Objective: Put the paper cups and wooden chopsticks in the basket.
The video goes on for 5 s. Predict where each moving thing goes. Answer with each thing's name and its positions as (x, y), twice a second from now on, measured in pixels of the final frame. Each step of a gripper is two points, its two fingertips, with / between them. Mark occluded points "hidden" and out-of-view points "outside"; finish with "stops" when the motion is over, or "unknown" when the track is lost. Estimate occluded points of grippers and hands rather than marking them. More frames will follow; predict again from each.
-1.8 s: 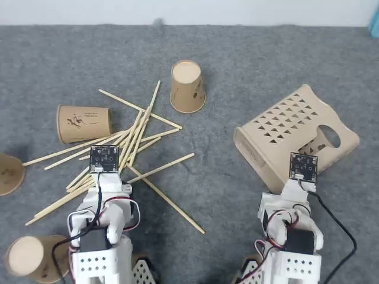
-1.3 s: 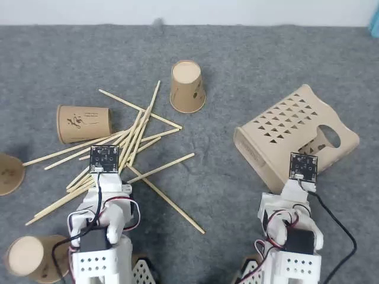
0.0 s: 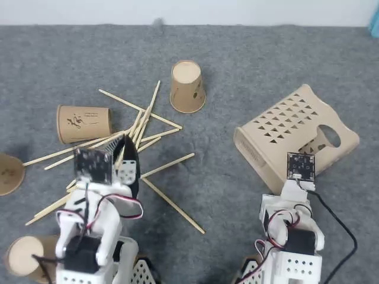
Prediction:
beige plastic basket: (295, 139) (296, 137) (296, 137) (296, 137) (296, 137) (294, 137) (298, 130) (330, 97) (334, 97) (301, 123) (293, 140)
left gripper: (123, 135)/(127, 135) (127, 140)/(137, 141) (126, 162)/(152, 161) (126, 162)/(167, 144) (126, 162)/(171, 141) (128, 161)/(172, 142) (131, 157)/(173, 144) stops
right gripper: (287, 192)/(291, 193) (287, 189)/(291, 191) (285, 180)/(291, 179) (314, 134)/(333, 131) (320, 124)/(340, 120) (322, 123)/(334, 118) (329, 116)/(336, 112) (356, 84)/(362, 81) (356, 82)/(362, 78) (319, 114)/(324, 109) (311, 144)/(318, 139)

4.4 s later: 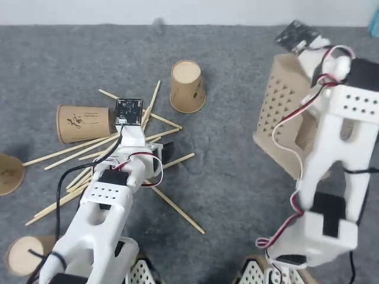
beige plastic basket: (303, 118) (294, 140) (292, 142) (291, 143) (285, 141) (282, 121) (290, 116) (289, 117) (286, 114) (284, 108) (285, 103)
right gripper: (322, 108)/(327, 103) (307, 141)/(312, 135) (330, 158)/(342, 157) (320, 159)/(332, 160) (310, 160)/(322, 160) (314, 135)/(324, 131) (329, 106)/(340, 106) (326, 125)/(336, 127) (321, 132)/(331, 131) (323, 115)/(333, 112) (317, 98)/(328, 96)

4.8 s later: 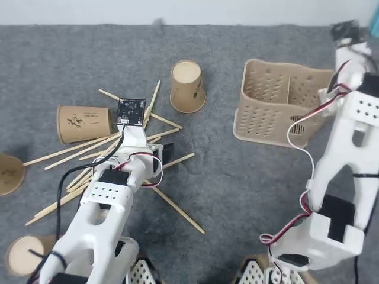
beige plastic basket: (285, 104) (285, 103) (285, 103) (284, 106) (281, 118) (276, 140) (277, 140) (280, 130) stops
left gripper: (131, 157)/(173, 145) (131, 157)/(173, 145) (131, 157)/(173, 145) (131, 157)/(173, 145) (131, 157)/(173, 145) (131, 157)/(173, 145) (131, 157)/(173, 145) (131, 157)/(173, 145) (131, 157)/(173, 145) (131, 157)/(173, 145) (136, 142)/(173, 133)
right gripper: (327, 104)/(338, 102) (302, 89)/(313, 87) (286, 91)/(297, 89) (282, 100)/(291, 98) (283, 113)/(290, 111) (284, 135)/(290, 134) (284, 135)/(290, 135) (291, 123)/(302, 123) (297, 157)/(307, 157) (303, 191)/(312, 190) (307, 206)/(315, 206)

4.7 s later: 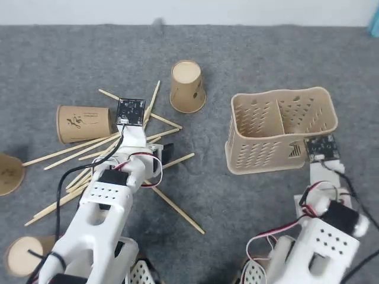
brown paper cup: (188, 87) (188, 87) (188, 87) (188, 87) (188, 87) (187, 87) (176, 98) (161, 114) (161, 114) (161, 114) (160, 118)
left gripper: (131, 157)/(173, 145) (139, 132)/(173, 125) (146, 107)/(173, 105) (155, 87)/(176, 89) (169, 87)/(190, 91) (171, 91)/(190, 95) (158, 107)/(171, 110) (133, 115)/(146, 116) (131, 93)/(145, 95) (148, 82)/(160, 84) (146, 99)/(158, 100)
right gripper: (306, 204)/(314, 204) (308, 207)/(316, 207) (310, 210)/(317, 211) (311, 212)/(318, 213) (309, 210)/(316, 212) stops

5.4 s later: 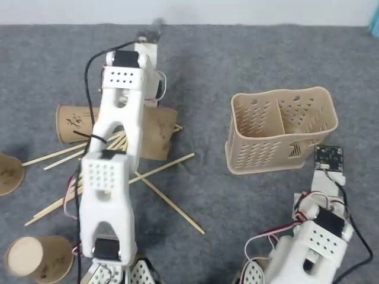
brown paper cup: (155, 133) (153, 139) (150, 146) (148, 148) (147, 149) (145, 150) (142, 99) (219, 79) (296, 79) (306, 90) (302, 103)
left gripper: (140, 115)/(152, 116) (131, 129)/(145, 133) (123, 143)/(138, 150) (125, 147)/(137, 154) (129, 149)/(138, 154) (134, 150)/(139, 154) (140, 106)/(147, 107) (234, 94)/(241, 98) (314, 100)/(320, 105) (322, 107)/(327, 112) (294, 105)/(303, 112)
right gripper: (307, 209)/(314, 211) (307, 209)/(314, 211) (307, 209)/(314, 211) (307, 209)/(314, 211) (307, 209)/(314, 211) (307, 209)/(314, 211) (307, 209)/(314, 211) (316, 212)/(323, 214) stops

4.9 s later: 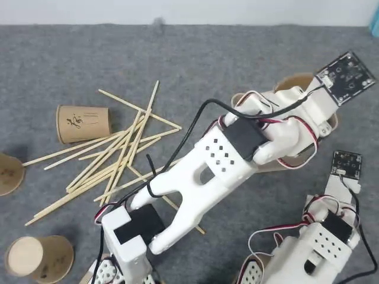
brown paper cup: (301, 101) (304, 111) (306, 117) stops
brown paper cup: (83, 124) (83, 124) (83, 124) (83, 124) (83, 124) (85, 123) (91, 121) (114, 109) (133, 99) stops
left gripper: (315, 112)/(320, 118) (209, 74)/(236, 87) (117, 65)/(154, 74) (45, 100)/(75, 91) (24, 122)/(45, 110) (38, 122)/(54, 113) (57, 120)/(68, 114) (91, 109)/(101, 105) (119, 100)/(127, 96) (121, 96)/(129, 93) (124, 93)/(130, 90)

